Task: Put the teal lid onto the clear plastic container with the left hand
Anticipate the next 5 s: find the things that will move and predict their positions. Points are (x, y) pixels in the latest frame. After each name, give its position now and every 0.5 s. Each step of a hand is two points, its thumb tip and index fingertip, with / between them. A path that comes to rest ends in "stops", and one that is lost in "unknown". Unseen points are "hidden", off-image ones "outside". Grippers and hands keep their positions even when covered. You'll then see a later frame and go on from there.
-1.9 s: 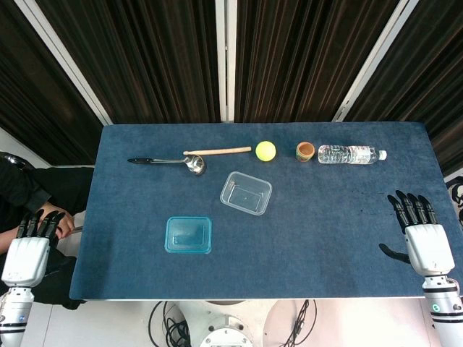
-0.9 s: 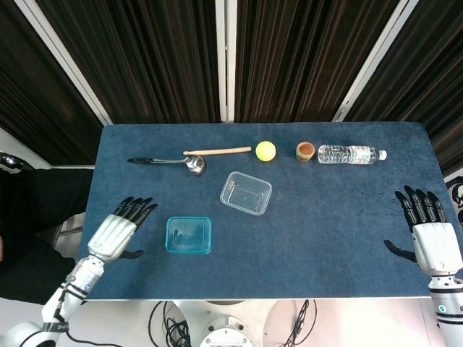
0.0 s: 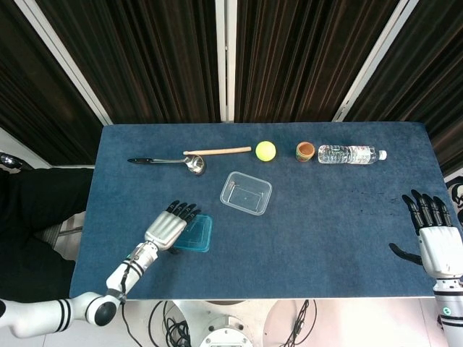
teal plastic lid: (189, 232) (187, 231) (187, 231) (187, 230) (191, 225) (211, 206) (238, 199) (244, 196) (247, 193) stops
left robot hand: (179, 252)/(200, 210) (172, 247)/(194, 205) (179, 252)/(202, 211) (179, 252)/(200, 210) (181, 245)/(202, 204) (198, 225)/(222, 183) (229, 212)/(254, 179) (239, 209)/(260, 177) (241, 207)/(262, 175) stops
right robot hand: (389, 244)/(402, 195) (390, 245)/(403, 196) (392, 246)/(407, 197) (393, 247)/(408, 198) (394, 246)/(409, 198) (394, 245)/(409, 197) (398, 248)/(415, 200) (401, 250)/(420, 201) stops

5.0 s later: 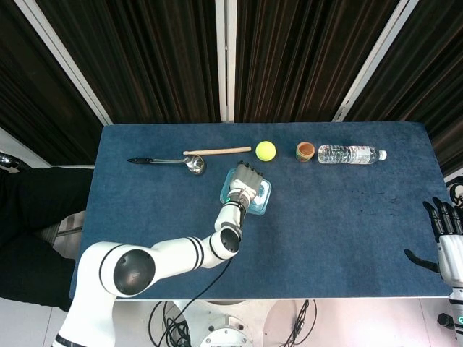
left robot hand: (242, 205)/(262, 173) (241, 206)/(260, 175) (239, 207)/(259, 175) (232, 209)/(251, 178) (231, 212)/(250, 181) (228, 224)/(252, 192) (229, 236)/(257, 204) (227, 238)/(256, 202) (211, 235)/(239, 198) (208, 236)/(234, 197) (161, 209)/(168, 164)
right robot hand: (404, 250)/(423, 202) (405, 251)/(424, 202) (405, 251)/(424, 203) (402, 251)/(421, 203) (403, 251)/(422, 204) (402, 252)/(421, 204) (400, 252)/(419, 204) (400, 252)/(419, 204) (397, 250)/(414, 203) (396, 250)/(414, 202) (397, 245)/(416, 196)

